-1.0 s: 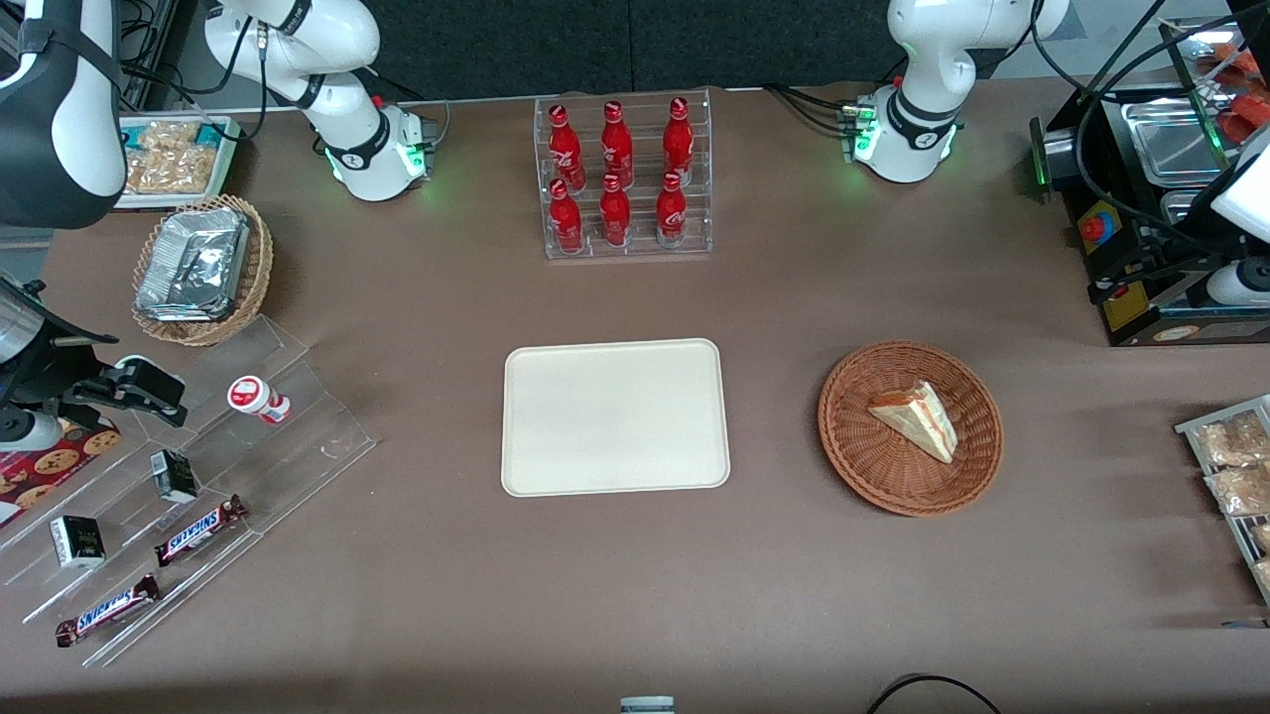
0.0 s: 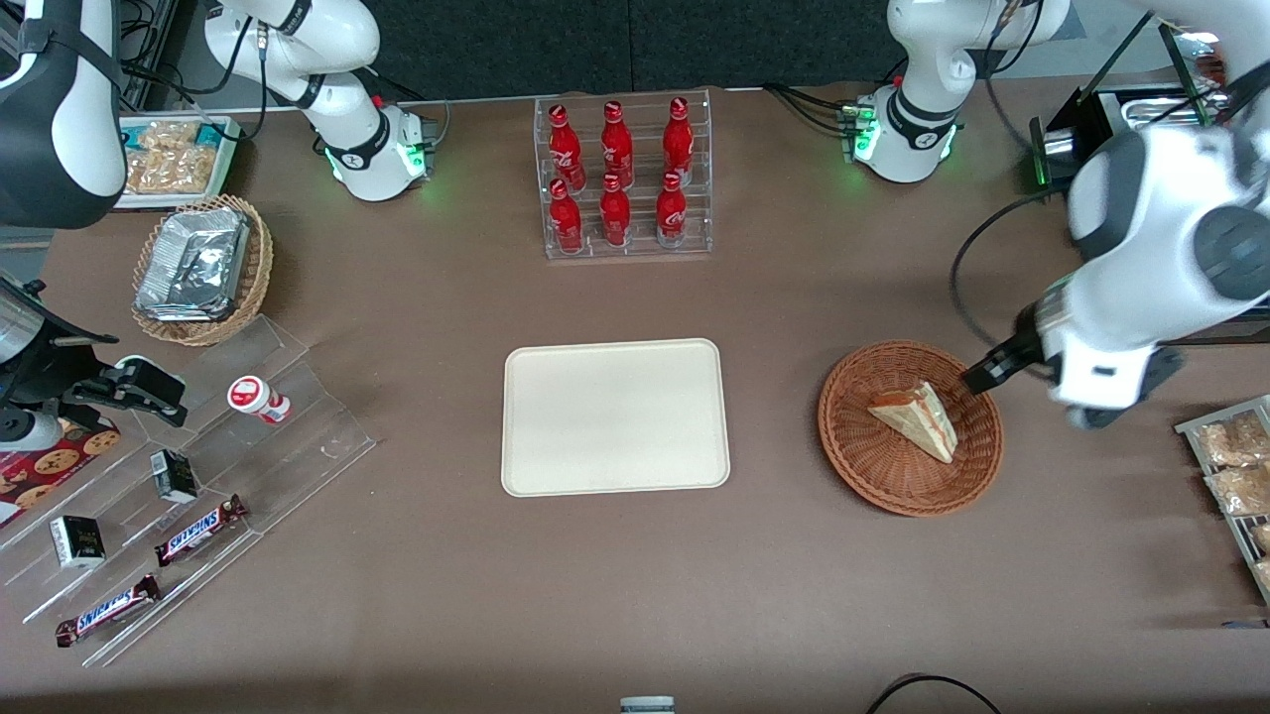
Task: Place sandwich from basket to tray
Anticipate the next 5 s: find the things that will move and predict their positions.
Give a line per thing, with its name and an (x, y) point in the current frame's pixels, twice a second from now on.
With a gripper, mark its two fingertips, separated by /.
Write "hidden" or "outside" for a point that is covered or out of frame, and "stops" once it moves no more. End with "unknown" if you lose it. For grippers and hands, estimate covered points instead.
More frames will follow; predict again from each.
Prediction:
triangular sandwich: (917, 420) (917, 420) (917, 420) (907, 421) (858, 425) (763, 426) (659, 425) (616, 414) stops
gripper: (969, 379)/(1019, 339) (922, 412)/(956, 368) (912, 413)/(939, 369) (908, 414)/(924, 387) (895, 414)/(905, 400) (750, 399)/(761, 393) (643, 399)/(652, 397) (616, 394)/(624, 393) (595, 401)/(634, 393) (700, 422)/(762, 405) (897, 386)/(962, 376)

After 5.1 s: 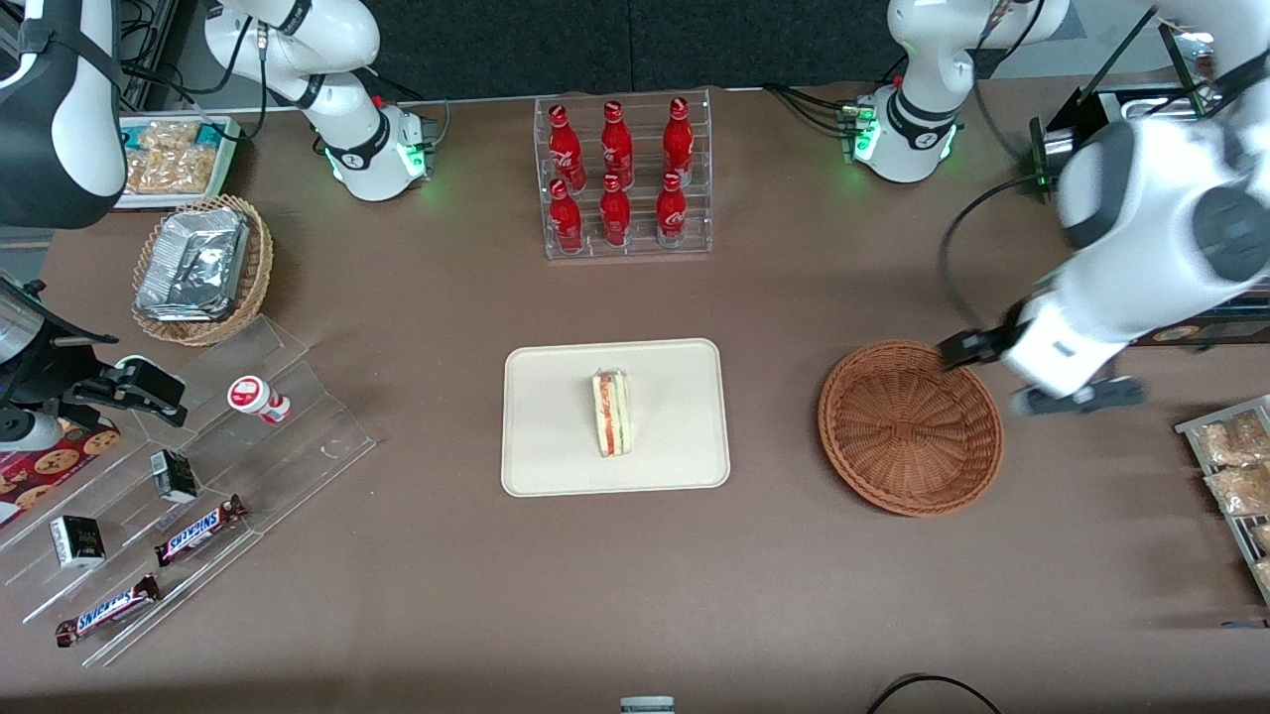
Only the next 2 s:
gripper: (950, 363)/(1016, 356) (1050, 276)/(1128, 271) (1067, 255)/(1151, 251) stops

